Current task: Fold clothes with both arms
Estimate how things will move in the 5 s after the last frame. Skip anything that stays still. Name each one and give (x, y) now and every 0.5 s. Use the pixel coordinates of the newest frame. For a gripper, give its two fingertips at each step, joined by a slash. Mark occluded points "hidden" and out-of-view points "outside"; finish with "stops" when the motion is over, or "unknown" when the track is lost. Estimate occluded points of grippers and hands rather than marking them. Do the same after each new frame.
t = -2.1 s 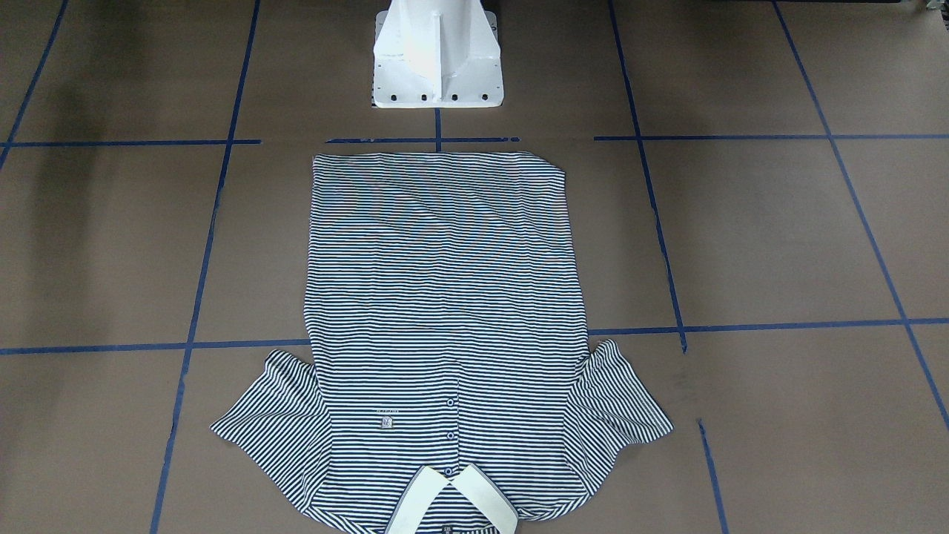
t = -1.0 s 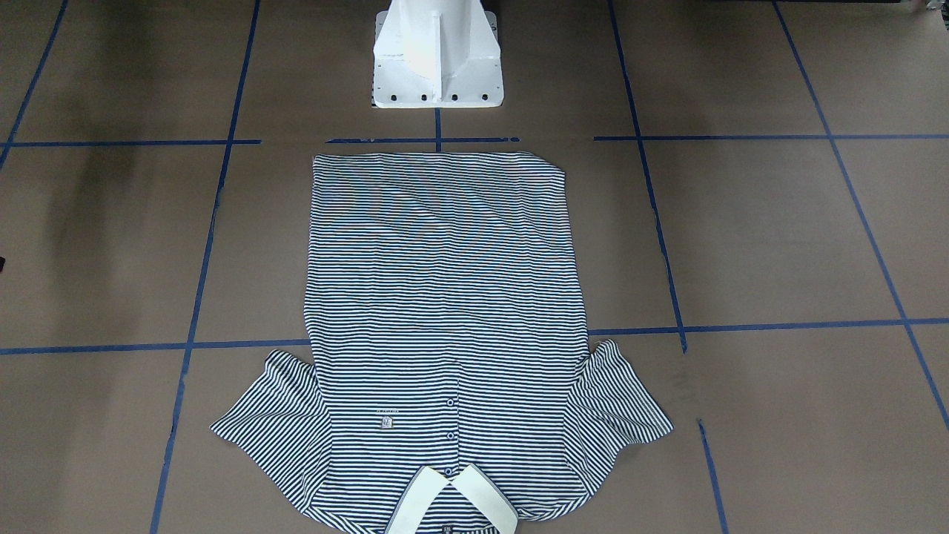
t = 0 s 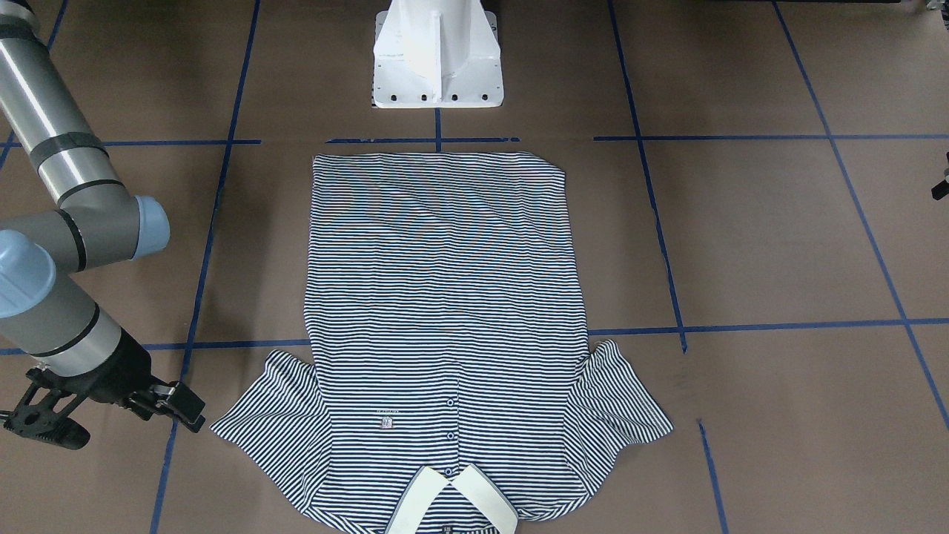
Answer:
robot's left gripper: outside/(934, 201) outside/(933, 199) outside/(933, 199) outside/(932, 199) outside/(931, 198) outside/(930, 197) outside/(914, 194) (936, 260)/(884, 230) (828, 346)/(772, 336) (753, 412)/(700, 411) (697, 432)/(660, 431)
robot's right gripper: (200, 425)/(153, 414) (226, 425)/(184, 415) (241, 430)/(203, 421) (236, 433)/(219, 430) (265, 419)/(264, 419) (362, 417)/(360, 416) (374, 436)/(360, 434) (365, 404)/(310, 399) (321, 387)/(267, 381) (278, 358)/(228, 354) (260, 348)/(212, 346)

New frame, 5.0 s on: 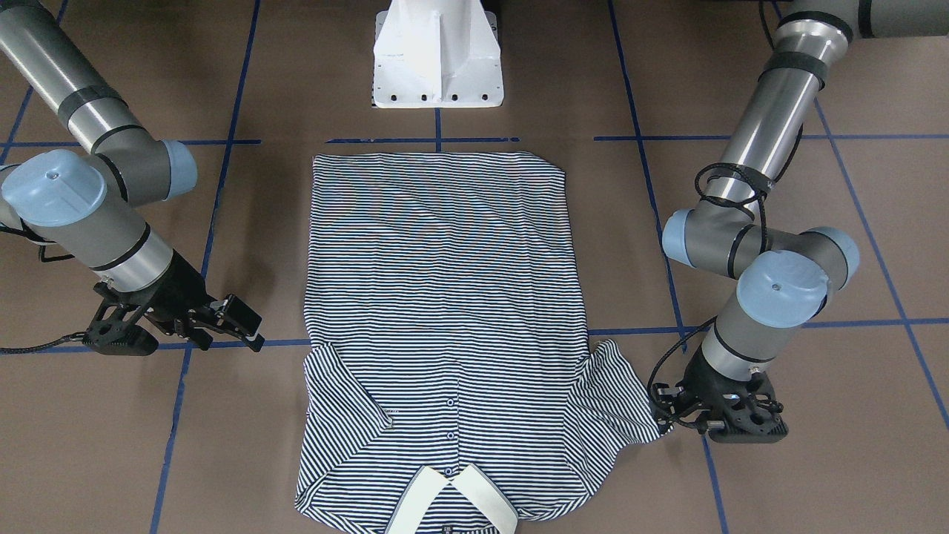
robot's left gripper: (696, 432)/(659, 432) (685, 432)/(653, 431) (669, 431)/(656, 430) (628, 416)/(627, 416) (564, 405)/(563, 405) (546, 427)/(545, 427) (540, 430)/(538, 430) (548, 397)/(509, 393) (573, 341)/(535, 334) (574, 334)/(535, 326) (570, 329)/(531, 321)
robot's right gripper: (260, 347)/(212, 346) (263, 347)/(215, 347) (265, 346)/(218, 346) (266, 346)/(218, 346) (267, 347)/(219, 347) (268, 347)/(220, 347) (274, 342)/(226, 344) (319, 300)/(274, 301) (374, 221)/(334, 215) (370, 191)/(333, 179) (346, 169)/(313, 152)

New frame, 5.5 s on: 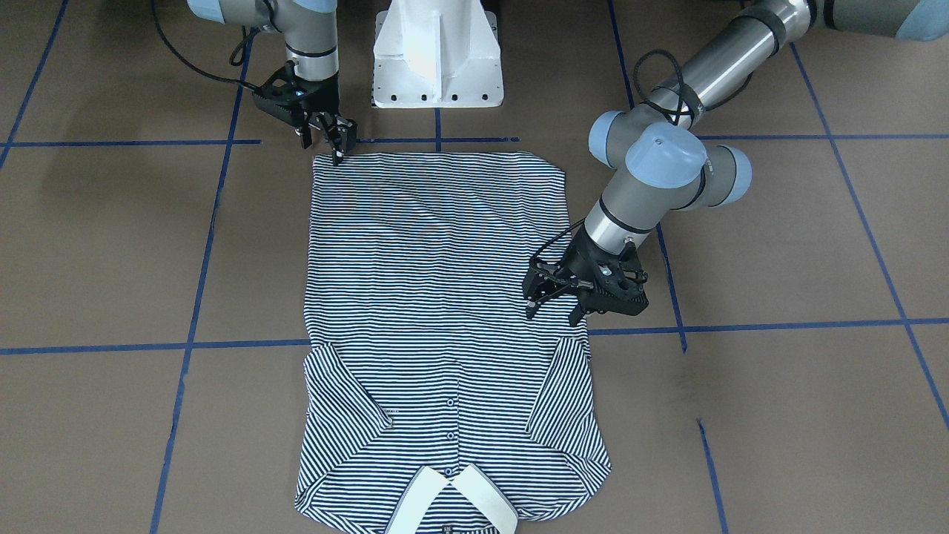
striped polo shirt with white collar: (448, 346) (448, 346) (448, 346) (448, 346) (448, 346) (448, 346) (448, 345) (447, 336) (446, 327) (449, 321) (452, 342)
robot's left gripper: (567, 326)/(527, 318) (566, 325)/(526, 317) (565, 325)/(525, 316) (551, 273)/(513, 267) (562, 186)/(529, 184) (565, 173)/(533, 174) (560, 170)/(531, 171) (542, 169)/(540, 169) (530, 130)/(529, 130) (524, 100)/(523, 100) (544, 216)/(544, 216)
robot's right gripper: (338, 163)/(309, 148) (337, 167)/(310, 152) (326, 164)/(320, 160) (327, 156)/(326, 155) (330, 152)/(329, 152) (330, 152)/(329, 152) (329, 152)/(329, 152) (330, 152)/(330, 152) (325, 121)/(324, 120) (314, 117)/(313, 117) (304, 212)/(303, 211)

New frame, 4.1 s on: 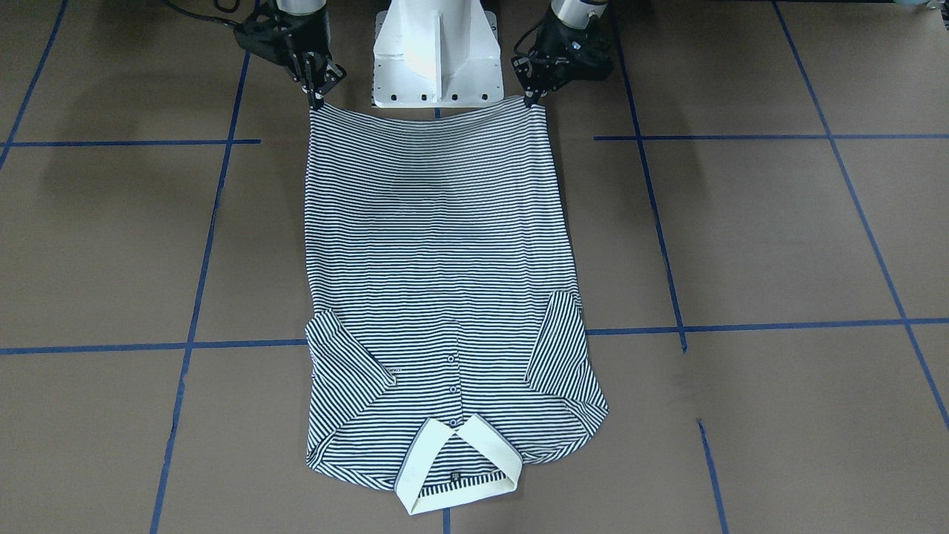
striped polo shirt with white collar: (446, 306) (450, 327) (453, 348) (455, 363) stops
robot's left gripper: (527, 109)/(526, 109) (520, 122)/(520, 122) (561, 256)/(561, 256) (591, 363)/(591, 363) (598, 388)/(598, 388) (595, 391)/(594, 392) (598, 390)/(573, 392) (601, 371)/(568, 371) stops
robot's right gripper: (319, 109)/(318, 108) (314, 137)/(313, 137) (305, 250)/(304, 250) (314, 358)/(313, 357) (306, 401)/(305, 401) (311, 417)/(309, 417) (323, 424)/(304, 411) (320, 348)/(286, 329) (338, 306)/(305, 287) (341, 295)/(314, 279) (340, 289)/(323, 279)

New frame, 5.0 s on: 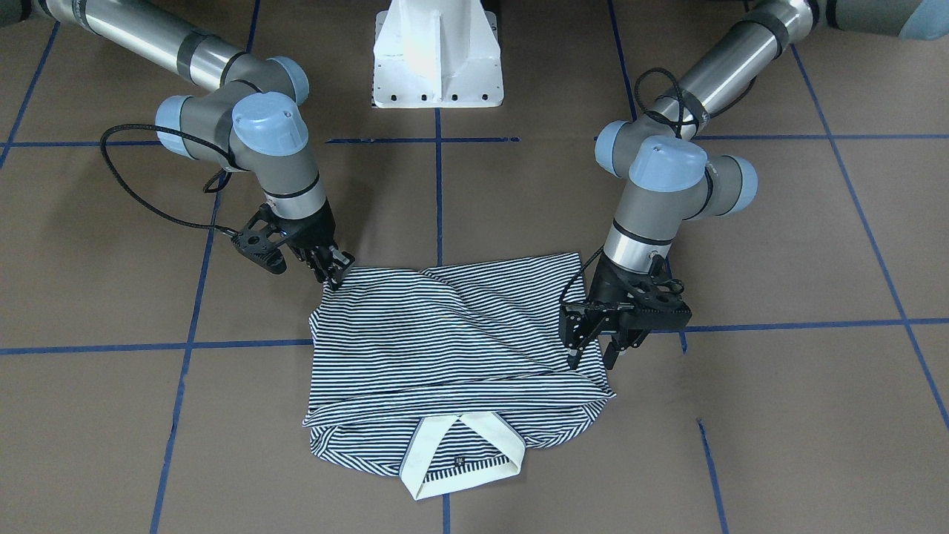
striped polo shirt with white collar: (457, 369) (417, 300) (376, 230) (365, 212) (365, 212) (365, 212) (365, 212) (386, 230) (428, 265) (470, 301) (489, 317)
robot's left gripper: (603, 370)/(570, 369) (600, 368)/(567, 367) (577, 338)/(543, 333) (554, 252)/(522, 246) (535, 201)/(504, 199) (519, 191)/(494, 191) (519, 193)/(500, 193) (513, 195)/(512, 196) (555, 256)/(554, 256) (585, 398)/(584, 398) (611, 426)/(594, 425)
robot's right gripper: (339, 288)/(325, 280) (323, 231)/(323, 231) (313, 109)/(311, 109) (304, 90)/(285, 85) (277, 147)/(241, 132) (271, 164)/(235, 149) (271, 166)/(235, 151) (272, 167)/(236, 152) (277, 167)/(241, 153) (278, 169)/(242, 155) (311, 186)/(275, 173)

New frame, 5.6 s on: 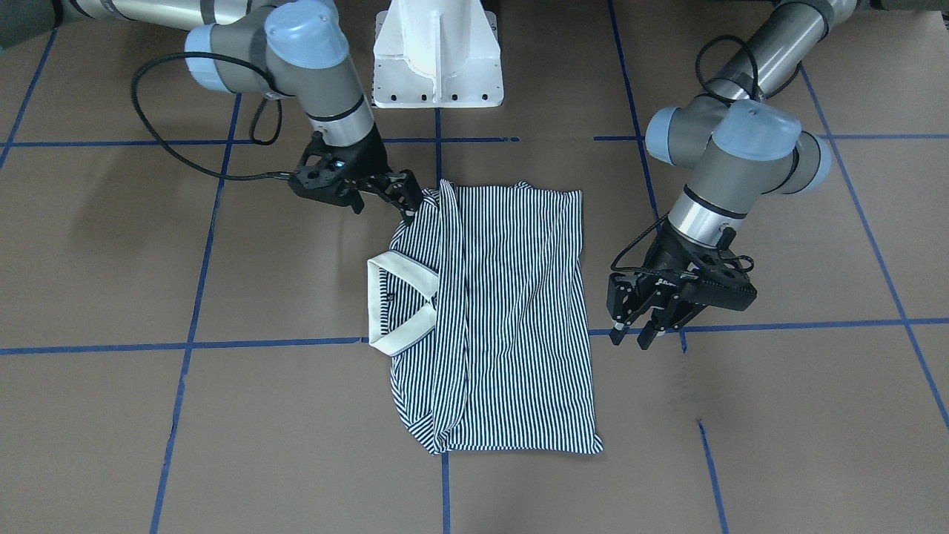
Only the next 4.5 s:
robot's right gripper: (411, 222)/(365, 211) (464, 210)/(413, 208) (469, 203)/(421, 204) (457, 209)/(411, 209) (382, 199)/(333, 199) (403, 206)/(353, 209) (458, 226)/(410, 230) (457, 227)/(410, 230) (439, 233)/(392, 236) (363, 223)/(312, 227)

